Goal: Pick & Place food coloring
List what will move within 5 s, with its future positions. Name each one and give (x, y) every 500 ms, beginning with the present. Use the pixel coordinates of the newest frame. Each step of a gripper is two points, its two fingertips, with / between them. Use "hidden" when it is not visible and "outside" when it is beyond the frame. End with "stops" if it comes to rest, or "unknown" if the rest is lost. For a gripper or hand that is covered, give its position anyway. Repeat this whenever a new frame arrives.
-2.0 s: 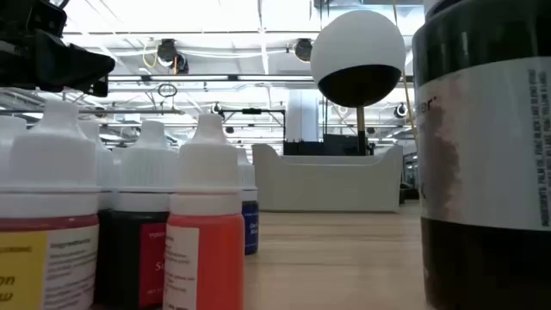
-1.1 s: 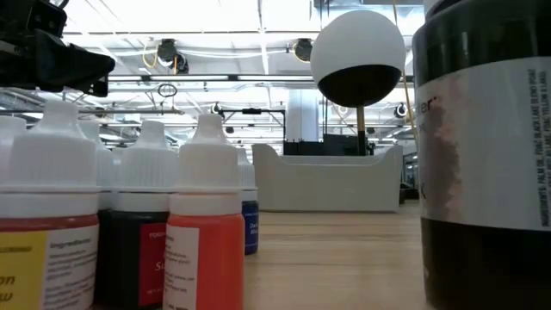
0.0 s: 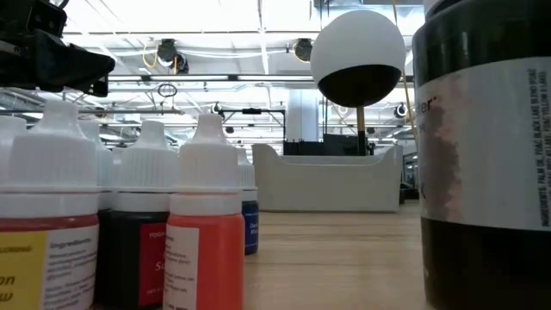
robot's left gripper: (115, 65)/(111, 63) (115, 65)/(111, 63) (115, 65)/(111, 63) (115, 65)/(111, 63) (119, 56)/(115, 54) (121, 45)/(117, 42) (129, 64)/(127, 61) (131, 67)/(128, 64) (131, 75)/(128, 72) stops
robot's right gripper: (426, 91)/(426, 91) (426, 91)/(426, 91) (426, 91)/(426, 91) (426, 91)/(426, 91) (426, 88)/(426, 88) (424, 63)/(424, 63) (439, 26)/(433, 29) (499, 14)/(462, 22) outside outside/(505, 17) outside/(516, 28)

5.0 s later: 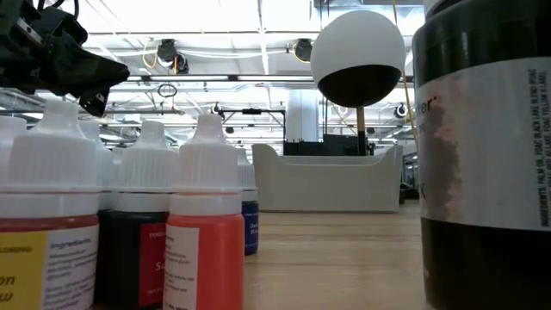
blue food coloring bottle with blue nozzle: hidden hidden hidden hidden hidden hidden (350, 12) (313, 64) (277, 115) (272, 132) (276, 143)
robot's right gripper: outside/(516, 28) outside/(514, 57) outside/(495, 77) outside/(519, 77) outside/(541, 51) outside/(457, 2) outside (267, 55)/(270, 60) (262, 98)/(266, 102) (266, 114)/(270, 117) (271, 118)/(276, 120)

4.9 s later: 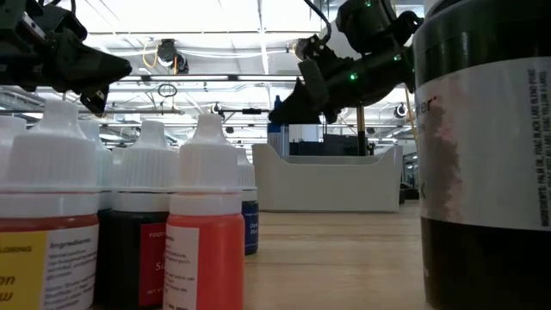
blue food coloring bottle with blue nozzle: (277, 140) (274, 154) (273, 164) (274, 169) stops
robot's right gripper: (270, 118)/(275, 121) (266, 134)/(271, 136) (265, 146)/(270, 147) (266, 150)/(271, 152) (265, 151)/(268, 152) (260, 140)/(267, 143) (297, 45)/(300, 53) outside/(380, 9) outside outside outside

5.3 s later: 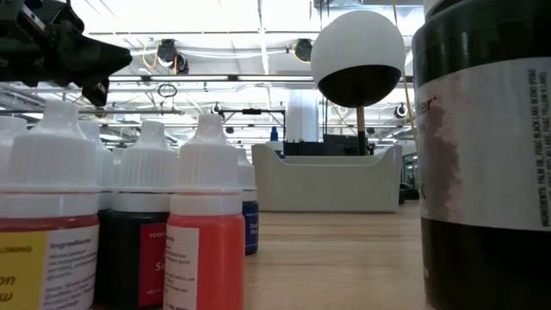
green food coloring bottle: hidden hidden hidden hidden hidden hidden hidden hidden hidden (302, 42) (273, 116)
robot's right gripper: outside outside outside outside outside outside outside outside outside (290, 17)/(291, 23) (270, 92)/(272, 94)

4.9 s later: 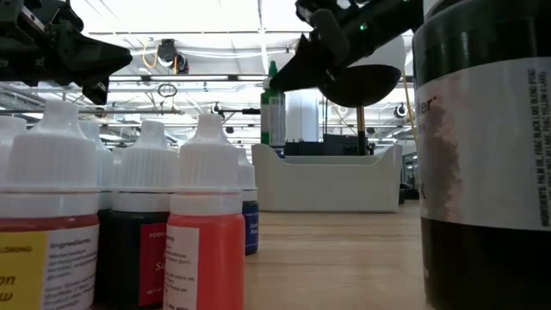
green food coloring bottle: (273, 109) (272, 137) (275, 152) (278, 158) (272, 163) stops
robot's left gripper: (134, 58)/(132, 55) (134, 58)/(132, 55) (134, 58)/(132, 54) (137, 61)/(135, 58) (137, 61)/(135, 58) (137, 61)/(134, 58) (137, 62)/(134, 58) (137, 62)/(134, 59) (137, 62)/(134, 59) (132, 84)/(130, 81) (167, 51)/(166, 50)
robot's right gripper: (272, 85)/(274, 88) (267, 115)/(271, 117) (276, 134)/(280, 136) (277, 135)/(281, 137) (268, 149)/(272, 150) (267, 149)/(272, 151) (265, 140)/(272, 142) (289, 68)/(292, 76) (368, 59)/(366, 61) (385, 90)/(385, 90) (387, 78)/(387, 78)

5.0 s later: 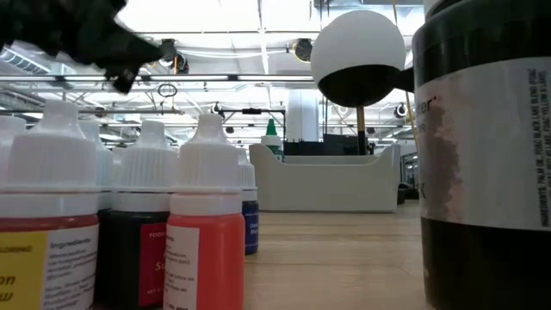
large black food coloring bottle: (498, 142) (498, 142) (498, 142) (498, 142) (498, 142) (498, 142) (498, 142) (498, 142) (495, 141) (449, 76) (358, 17)
robot's left gripper: (167, 51)/(166, 50) outside outside (478, 9)/outside (485, 28)/outside (484, 29)/outside (474, 46)/outside (487, 24)/outside (496, 2)/outside outside outside
robot's right gripper: (387, 78)/(387, 78) (393, 66)/(393, 66) (401, 63)/(401, 63) (401, 63)/(401, 63) (401, 64)/(401, 64) (401, 65)/(401, 65) (401, 65)/(401, 65) (401, 65)/(401, 65) (401, 67)/(401, 67) stops

